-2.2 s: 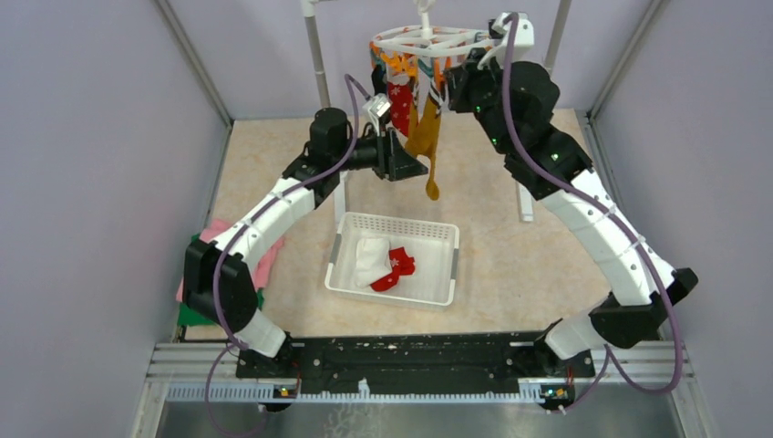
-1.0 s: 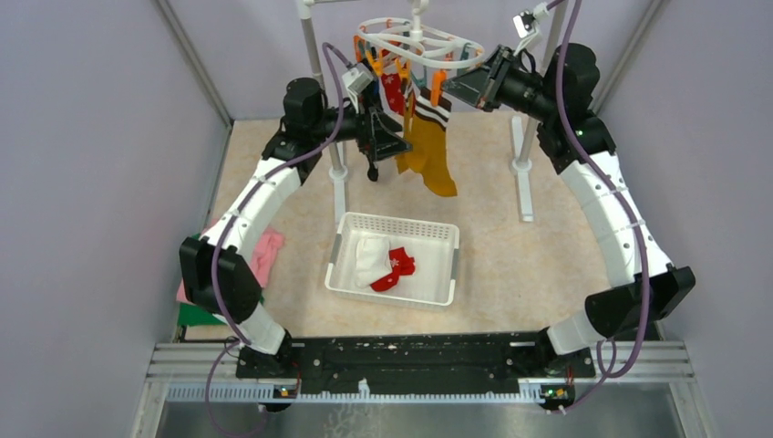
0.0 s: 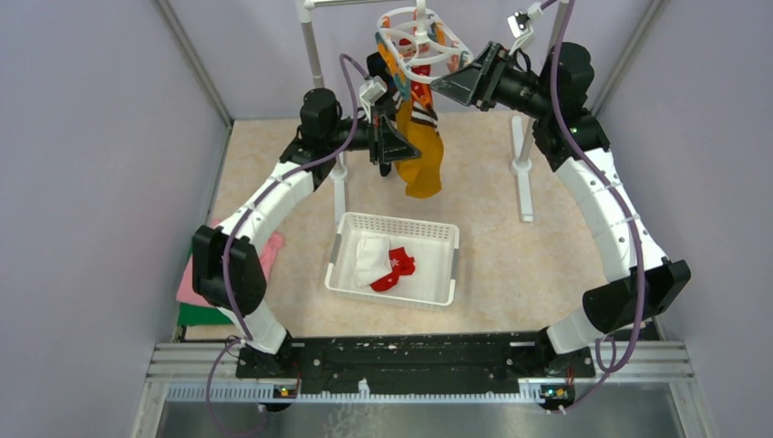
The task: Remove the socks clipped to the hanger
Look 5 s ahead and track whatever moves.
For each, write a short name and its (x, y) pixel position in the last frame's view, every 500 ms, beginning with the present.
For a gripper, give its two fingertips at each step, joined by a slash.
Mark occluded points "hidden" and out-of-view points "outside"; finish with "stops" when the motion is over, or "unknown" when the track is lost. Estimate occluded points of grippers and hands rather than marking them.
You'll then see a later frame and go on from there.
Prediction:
mustard sock with striped cuff: (422, 148) (431, 154) (433, 157) (437, 159) (439, 161) (430, 174) (409, 202) (393, 239) (384, 263) stops
mustard sock with striped cuff: (406, 131) (406, 129) (408, 130) (408, 128) (408, 125) (404, 127) (412, 134) (418, 133) (424, 132) (429, 132) (438, 133)
red sock with white cuff: (419, 77) (425, 69) (418, 69) (414, 67) (414, 66) (413, 71) (404, 93) (397, 97) (395, 96) stops
robot's left gripper: (421, 152)/(421, 152) (428, 156)/(428, 156) (433, 157)/(433, 157) (436, 157)/(436, 157) (438, 158)/(438, 158) (431, 169)/(431, 169) (415, 190)/(415, 190) (393, 237)/(393, 237) (380, 233)/(388, 261) (413, 126)/(429, 155) (423, 132)/(440, 155)
robot's right gripper: (432, 84)/(442, 86) (410, 99)/(430, 92) (401, 108)/(425, 94) (400, 97)/(422, 83) (403, 94)/(414, 88) (405, 90)/(415, 86) (430, 76)/(440, 74) (451, 75)/(460, 74) (458, 76)/(467, 76) (455, 79)/(463, 79) (474, 77)/(482, 78)

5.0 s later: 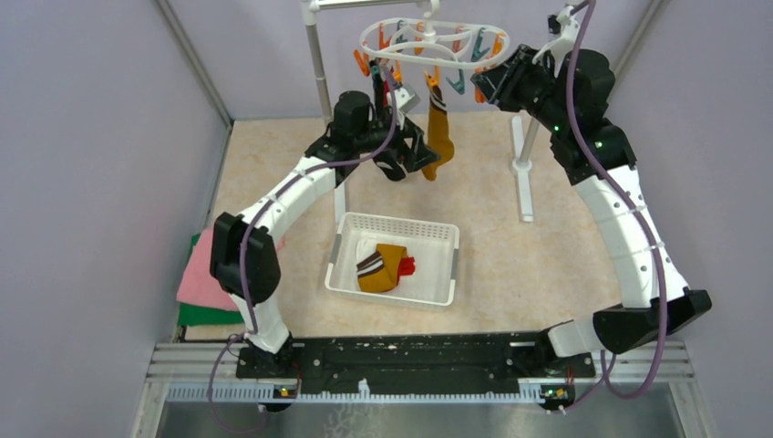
mustard sock with striped cuff: (438, 133) (439, 128) (440, 128) (435, 130) (430, 133) (424, 135) (423, 137) (426, 138) (429, 139) stops
robot's left gripper: (424, 134)/(440, 157) (433, 135)/(447, 159) (434, 138)/(443, 161) (445, 135)/(446, 158) (442, 143)/(445, 155) (431, 146)/(436, 156) (431, 152)/(431, 152) (439, 154)/(439, 154) stops
robot's right gripper: (475, 77)/(483, 78) (474, 69)/(480, 71) (476, 70)/(482, 73) (473, 69)/(478, 72) (472, 69)/(477, 72) (474, 68)/(479, 71) (474, 69)/(482, 73) (474, 78)/(502, 85) (424, 83)/(448, 83) (414, 79)/(437, 79) (417, 72)/(442, 70)

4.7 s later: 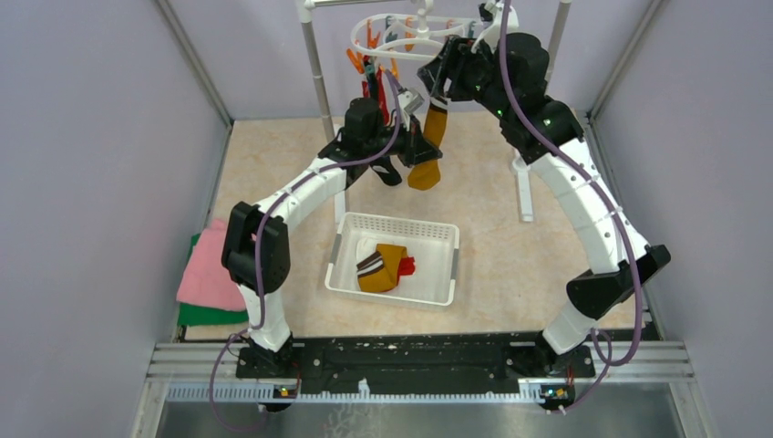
white clip hanger: (425, 39) (425, 37) (425, 37) (424, 36) (422, 37) (427, 39) (430, 40) (436, 42) stops
mustard sock with striped cuff: (430, 139) (433, 142) (434, 143) (430, 150) (411, 183) (378, 239) (375, 254) stops
black sock: (382, 133) (380, 132) (382, 132) (380, 131) (379, 134) (385, 140) (402, 150) (406, 149) (415, 157) stops
red sock with white cuff: (377, 97) (374, 96) (374, 95) (372, 94) (368, 96) (370, 106) (374, 120) (377, 122) (380, 115) (378, 113) (374, 110)
robot's left gripper: (442, 154)/(442, 154) (446, 155)/(446, 155) (446, 155)/(446, 155) (447, 155)/(447, 155) (428, 179)/(428, 179) (388, 249)/(388, 249) (383, 234)/(381, 265) (376, 139)/(391, 166) (396, 131)/(407, 155) (405, 146)/(410, 161) (409, 154)/(409, 154)
robot's right gripper: (419, 71)/(443, 71) (417, 73)/(442, 71) (416, 74)/(438, 70) (423, 66)/(430, 65) (431, 66)/(433, 66) (451, 61)/(454, 61) (454, 62)/(457, 62) (464, 59)/(467, 59) (472, 56)/(475, 57) (469, 58)/(471, 59) (465, 58)/(472, 60)

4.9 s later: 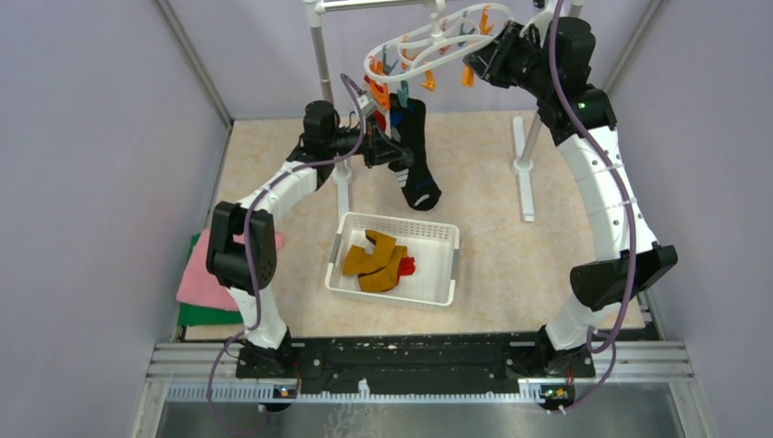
white clip hanger: (440, 44) (424, 41) stops
black sock: (413, 154) (411, 150) (409, 154) (408, 156) (412, 158) (415, 161) (418, 163) (420, 164) (421, 166) stops
robot's left gripper: (408, 154)/(408, 154) (407, 151)/(407, 151) (406, 158)/(406, 158) (405, 158)/(405, 158) (408, 159)/(408, 159) (415, 167)/(415, 167) (418, 169)/(418, 169) (418, 170)/(418, 170) (421, 171)/(421, 171) stops
robot's right gripper: (467, 58)/(472, 59) (457, 81)/(482, 87) (418, 111)/(435, 100) (389, 100)/(403, 91) (383, 90)/(397, 80) (380, 98)/(398, 89) (381, 93)/(399, 83) (392, 89)/(409, 79) (393, 93)/(409, 84) (390, 95)/(404, 88) (388, 91)/(396, 88)

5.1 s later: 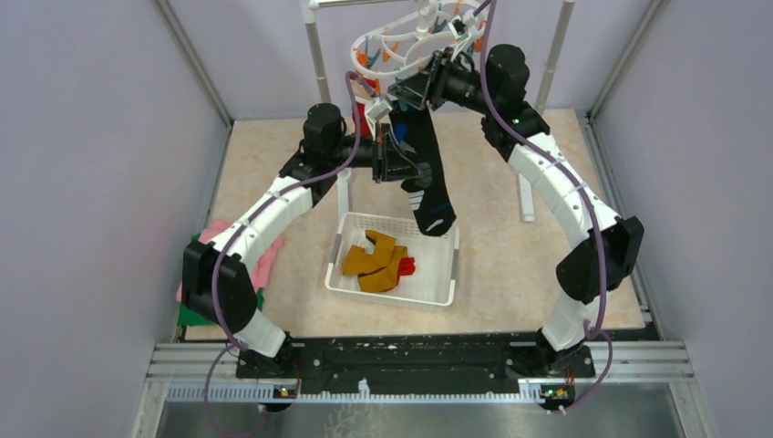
black sock: (424, 169) (420, 172) (407, 224) (414, 262) (422, 266) stops
red sock with white cuff: (362, 111) (364, 110) (371, 110) (384, 121) (401, 124) (400, 122) (403, 138) (402, 147) (407, 157) stops
robot's left gripper: (425, 172)/(425, 172) (422, 178)/(422, 178) (394, 236)/(394, 236) (383, 216)/(388, 247) (383, 146)/(397, 173) (397, 130)/(408, 147) (404, 149)/(404, 149) (402, 150)/(402, 150) (410, 167)/(410, 167) (411, 168)/(411, 168) (409, 157)/(409, 157)
robot's right gripper: (388, 89)/(395, 86) (394, 83)/(395, 83) (408, 78)/(409, 78) (431, 73)/(431, 72) (450, 66)/(450, 66) (453, 66)/(454, 66) (455, 64)/(458, 64) (455, 73)/(477, 74) (407, 96)/(431, 90) (404, 164)/(433, 157) (388, 199)/(419, 179)

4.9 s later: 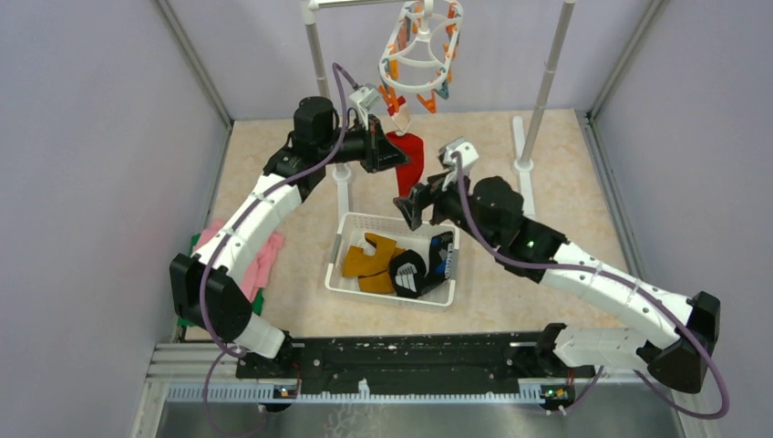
red sock with white cuff: (407, 152) (403, 149) (384, 151) (390, 154) (391, 153) (395, 152) (395, 154) (391, 159) (389, 159) (386, 159) (379, 159)
robot's left gripper: (410, 158)/(410, 158) (409, 156)/(409, 156) (382, 153)/(402, 161) (389, 147)/(401, 156) (393, 143)/(405, 151) (394, 144)/(405, 150) (374, 121)/(386, 128) (358, 116)/(379, 137) (354, 112)/(378, 125) (364, 81)/(391, 85) (374, 89)/(402, 93)
robot's right gripper: (395, 198)/(426, 178) (393, 177)/(403, 173) (413, 165)/(413, 165) (377, 170)/(409, 157) (373, 169)/(395, 161) (391, 147)/(392, 147) (392, 150)/(392, 150) (387, 156)/(388, 156) (386, 153)/(387, 153) (383, 151)/(383, 151) (371, 148)/(371, 148)

